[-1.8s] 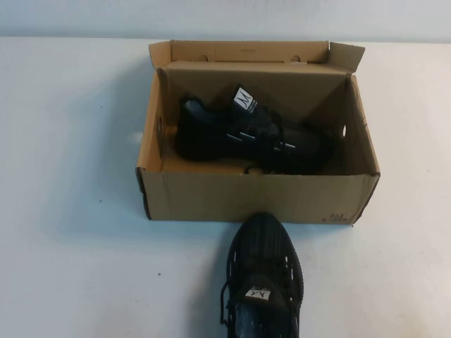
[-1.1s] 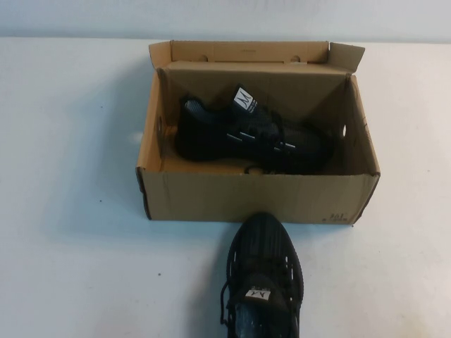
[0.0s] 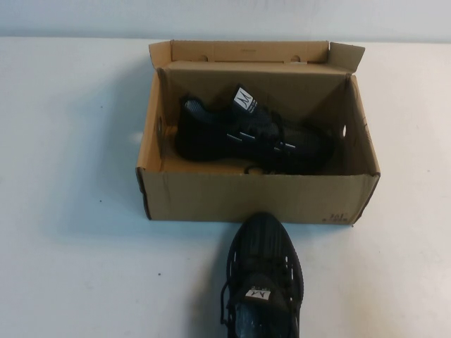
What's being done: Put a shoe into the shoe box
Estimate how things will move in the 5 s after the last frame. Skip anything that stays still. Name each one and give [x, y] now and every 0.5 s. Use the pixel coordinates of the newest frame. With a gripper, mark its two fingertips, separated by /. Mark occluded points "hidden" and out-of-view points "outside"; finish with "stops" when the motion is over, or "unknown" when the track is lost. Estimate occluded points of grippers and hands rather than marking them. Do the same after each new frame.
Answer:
robot's right gripper: outside outside outside outside outside [437, 214]/[438, 213] [429, 226]/[431, 224] [331, 252]/[333, 250] [257, 300]/[290, 275] [263, 305]/[295, 278] [261, 333]/[290, 303]

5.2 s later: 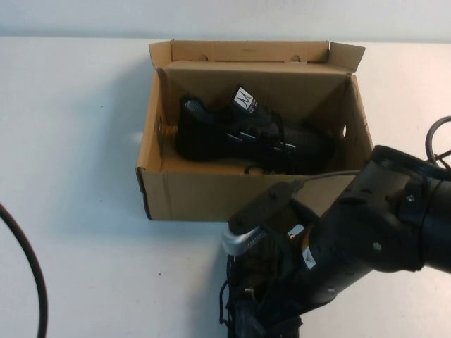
black sneaker: [264, 283] [264, 287] [264, 295] [265, 309] [257, 306] [247, 302] [230, 297] [230, 297] [231, 296] [240, 292] [249, 288]
robot's right gripper: [268, 315]/[299, 289] [276, 303]/[278, 301] [274, 321]/[275, 320] [277, 296]/[277, 295] [269, 281]/[268, 280] [266, 298]/[259, 272] [265, 273]/[263, 224] outside/[252, 312] outside outside outside

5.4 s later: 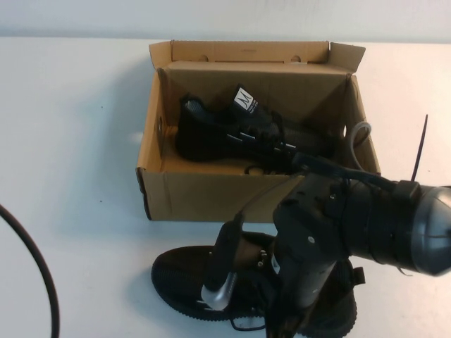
black sneaker: [256, 284] [254, 271] [253, 258] [259, 246] [268, 235] [276, 224] [280, 214] [291, 198] [290, 199] [280, 188] [274, 189]
robot's left gripper: outside outside [4, 218]/[40, 235] [93, 221]/[127, 227] [134, 221]/[162, 215] [154, 215]/[178, 205] [160, 202]/[185, 192] [162, 196]/[187, 184] [170, 177]/[192, 157] [177, 186]/[197, 166] [174, 181]/[195, 160]
robot's right gripper: [276, 322]/[277, 319] [264, 314]/[264, 312] [287, 286]/[287, 284] [325, 265]/[325, 263] [330, 260]/[330, 259] [327, 244]/[327, 242] [321, 236]/[322, 234] [329, 214]/[329, 212] [329, 217]/[330, 215] [318, 209]/[319, 207] [312, 212]/[313, 210]

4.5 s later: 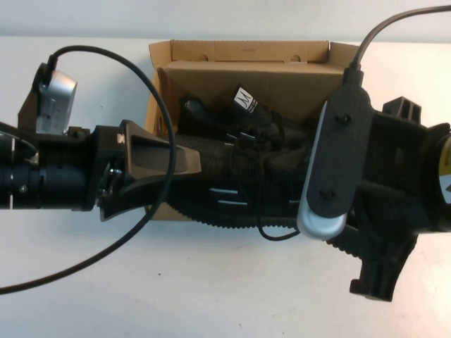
black sneaker: [280, 188] [274, 189] [271, 189] [271, 187] [268, 197] [264, 183] [266, 168] [261, 142] [253, 116] [252, 115] [244, 111]
robot's left gripper: [177, 186]/[197, 166] [174, 181]/[195, 160] [178, 177]/[191, 164] [180, 173]/[185, 169] [179, 177]/[184, 174] [170, 157]/[175, 154] [169, 143]/[175, 141] [165, 118]/[170, 115] [156, 99]/[162, 96] [159, 100]/[164, 97] [154, 98]/[158, 94]
robot's right gripper: [318, 209]/[319, 207] [312, 212]/[313, 210] [309, 210]/[309, 208] [306, 217]/[306, 214] [302, 269]/[317, 204] [316, 230]/[343, 161] [338, 165]/[389, 139] [289, 96]/[327, 126] [303, 63]/[333, 106] [292, 57]/[322, 100] [290, 50]/[319, 91]

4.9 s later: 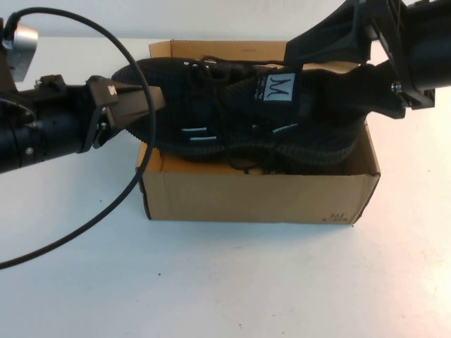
black sneaker: [245, 111] [241, 110] [237, 110] [235, 111] [235, 113] [239, 112] [245, 119] [260, 112] [278, 95] [277, 90] [272, 110]
robot's left gripper: [154, 98]/[159, 94] [151, 97]/[156, 93] [150, 97]/[154, 92] [150, 97]/[154, 93] [150, 99]/[155, 95] [154, 100]/[159, 96] [158, 105]/[164, 100] [163, 121]/[187, 106] [138, 94]/[169, 83] [109, 68]/[151, 81] [67, 41]/[68, 41]
robot's right gripper: [292, 55]/[321, 95] [272, 39]/[296, 82] [259, 52]/[285, 89] [233, 62]/[259, 97] [207, 80]/[235, 112] [219, 96]/[222, 100] [220, 102]/[221, 103] [237, 103]/[238, 103] [274, 76]/[274, 77] [269, 67]/[269, 68] [260, 84]/[260, 85]

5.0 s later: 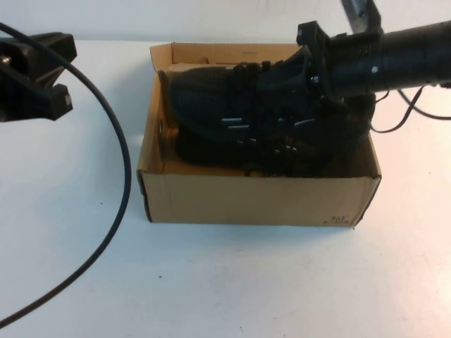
black sneaker: [272, 110] [269, 126] [266, 143] [263, 152] [262, 155] [260, 171] [266, 172] [271, 172] [270, 166] stops
cardboard shoe box: [259, 137] [259, 137] [259, 137] [259, 137] [259, 137] [260, 137] [265, 138] [271, 139] [270, 133] stops
black sneaker: [252, 139] [252, 139] [252, 139] [252, 139] [252, 139] [253, 140] [258, 141] [263, 142] [262, 135] stops
robot's left gripper: [67, 41]/[68, 41] [75, 44]/[75, 44] [75, 44]/[76, 44] [78, 49]/[78, 49] [79, 50]/[80, 50] [79, 50]/[80, 50] [79, 50]/[80, 50] [83, 52]/[83, 52] [82, 148]/[83, 148] outside outside
robot's right gripper: [260, 84]/[260, 85] [244, 111]/[244, 111] [245, 132]/[245, 132] [233, 113]/[248, 129] [235, 127]/[252, 142] [231, 157]/[249, 170] [258, 171]/[280, 178] [289, 127]/[313, 129] [366, 1]/[366, 1] outside outside

